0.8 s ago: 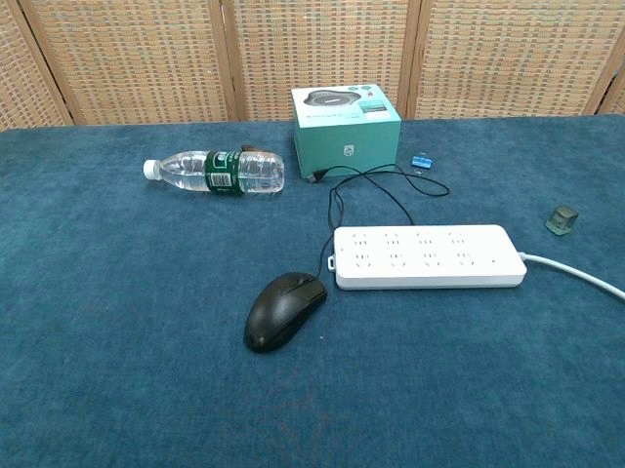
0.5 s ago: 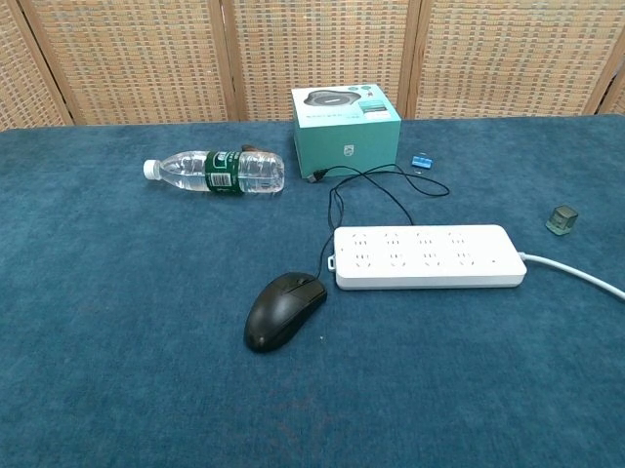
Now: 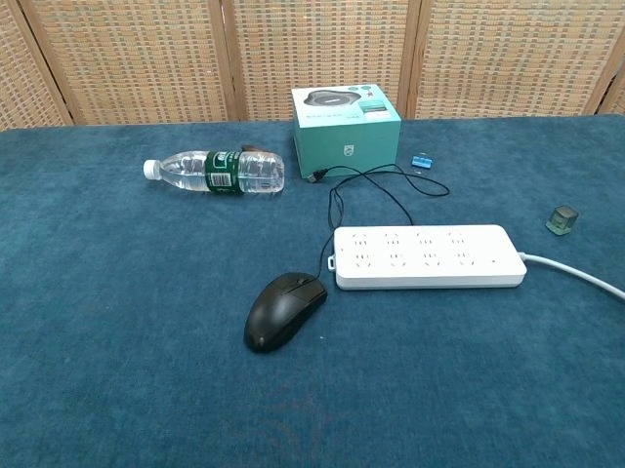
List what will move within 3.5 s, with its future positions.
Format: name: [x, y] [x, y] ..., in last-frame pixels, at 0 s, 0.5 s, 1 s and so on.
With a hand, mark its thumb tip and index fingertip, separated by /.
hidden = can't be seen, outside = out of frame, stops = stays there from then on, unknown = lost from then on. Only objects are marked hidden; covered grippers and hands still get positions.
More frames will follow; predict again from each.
right robot hand: outside outside [554, 238]/[497, 229] [530, 245]/[482, 239] [535, 245]/[489, 244] [533, 247]/[488, 246] [540, 217]/[492, 215] [556, 171]/[501, 169]

